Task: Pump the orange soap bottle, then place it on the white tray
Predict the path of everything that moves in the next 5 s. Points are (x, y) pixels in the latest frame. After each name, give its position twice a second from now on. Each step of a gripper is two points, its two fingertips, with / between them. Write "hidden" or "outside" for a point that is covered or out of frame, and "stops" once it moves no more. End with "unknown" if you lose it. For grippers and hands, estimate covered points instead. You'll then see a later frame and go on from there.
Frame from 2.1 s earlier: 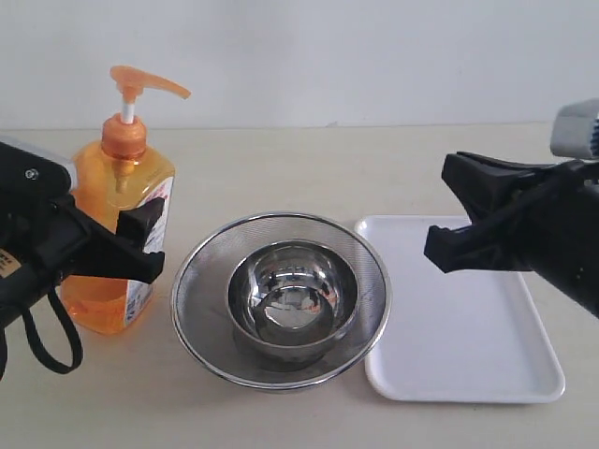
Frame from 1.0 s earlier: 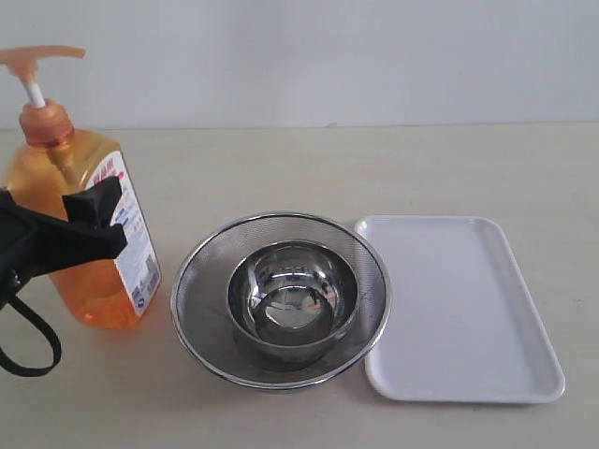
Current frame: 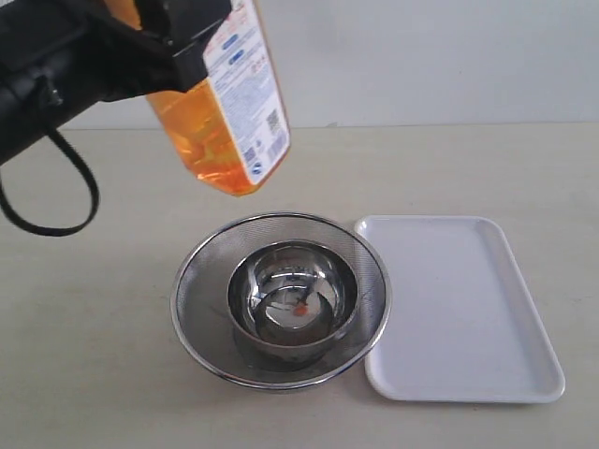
orange soap pump bottle: (200, 67) (323, 97) (445, 127) (490, 184) (472, 207) (467, 210) stops
robot's left gripper: outside (332, 30)/(404, 50) (448, 37)/(528, 55) (473, 138)/(542, 168) (450, 162)/(515, 190) (448, 164)/(512, 192) (442, 153)/(528, 189) (450, 139)/(538, 181) (442, 146)/(540, 195) (408, 99)/(525, 153) (272, 114)/(277, 116)

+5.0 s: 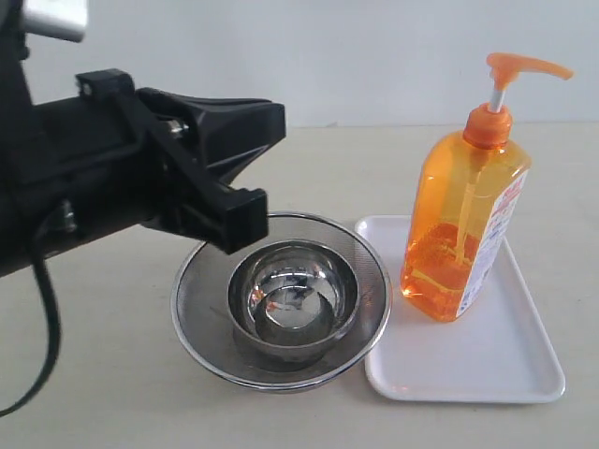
robot's left gripper: (272, 114)/(277, 116) (66, 46)/(71, 48) outside outside outside outside outside stops

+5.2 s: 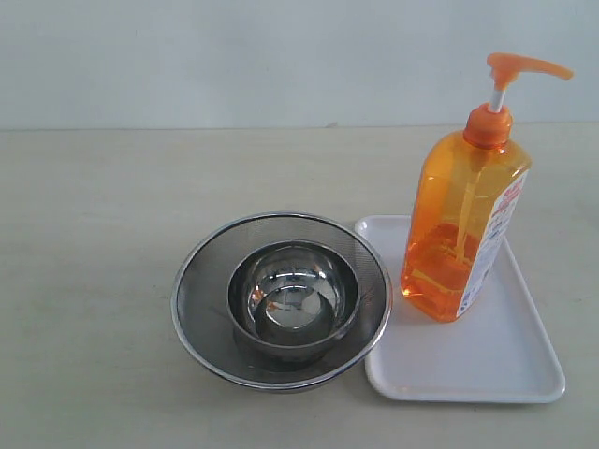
robot's right gripper: outside outside (505, 164)/(575, 153) (473, 131)/(542, 112) (459, 129)/(525, 109) (455, 124)/(520, 111) (478, 138)/(546, 135) (457, 116)/(531, 110) (422, 134)/(491, 119) (433, 128)/(504, 113) (442, 124)/(514, 112)

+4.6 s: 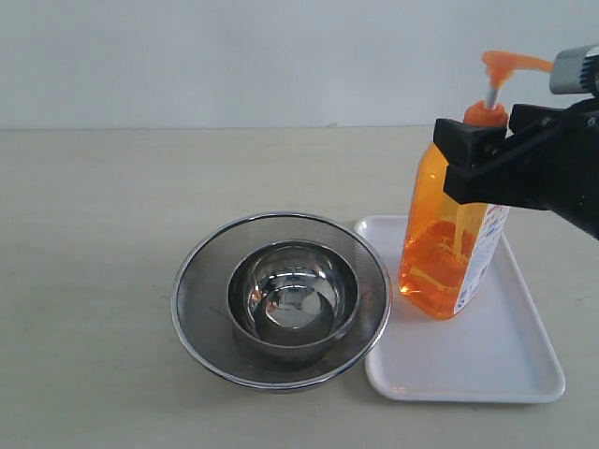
orange soap pump bottle: (462, 208) (462, 208) (462, 208) (465, 207) (465, 213) (464, 220) (461, 225) (458, 230) (460, 234) (461, 236) (463, 238)
robot's right gripper: (436, 127)/(507, 113) (449, 121)/(521, 113) (449, 122)/(520, 115) (459, 123)/(497, 118) (433, 129)/(470, 117) (440, 137)/(478, 118) (441, 156)/(474, 134) (428, 159)/(458, 134) (440, 157)/(471, 134) (411, 155)/(498, 111) (401, 182)/(483, 146)

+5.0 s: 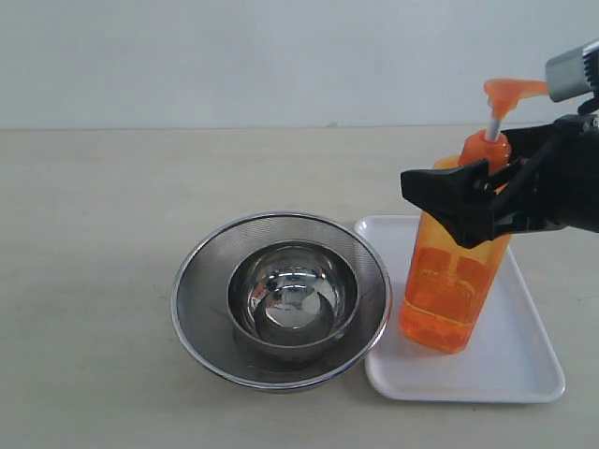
orange soap pump bottle: (463, 238) (463, 239) (463, 239) (460, 239) (460, 239) (459, 238) (456, 236) (454, 233) (453, 229) (454, 226) (460, 222)
robot's right gripper: (401, 182)/(483, 146) (417, 190)/(503, 160) (437, 166)/(531, 143) (419, 241)/(503, 209) (430, 247)/(517, 226) (422, 253)/(506, 233) (404, 250)/(483, 236) (407, 228)/(487, 209) (394, 230)/(470, 205) (403, 226)/(481, 200) (409, 224)/(490, 197)

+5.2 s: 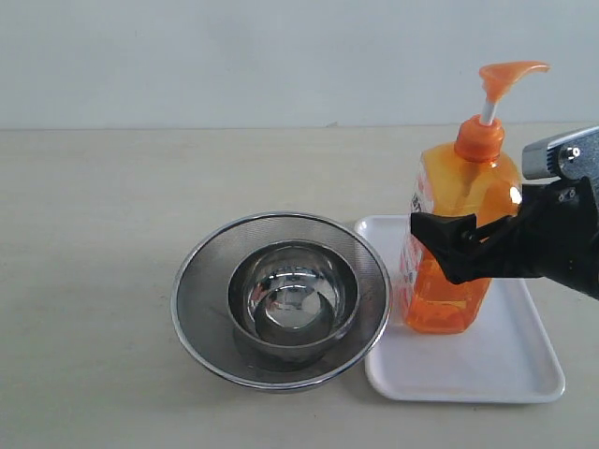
robot's right gripper: (414, 221)/(496, 195) (421, 221)/(504, 195) (419, 221)/(503, 195) (441, 198)/(534, 162) (481, 214)/(571, 172) (475, 267)/(476, 266) (474, 271)/(475, 270) outside outside outside outside

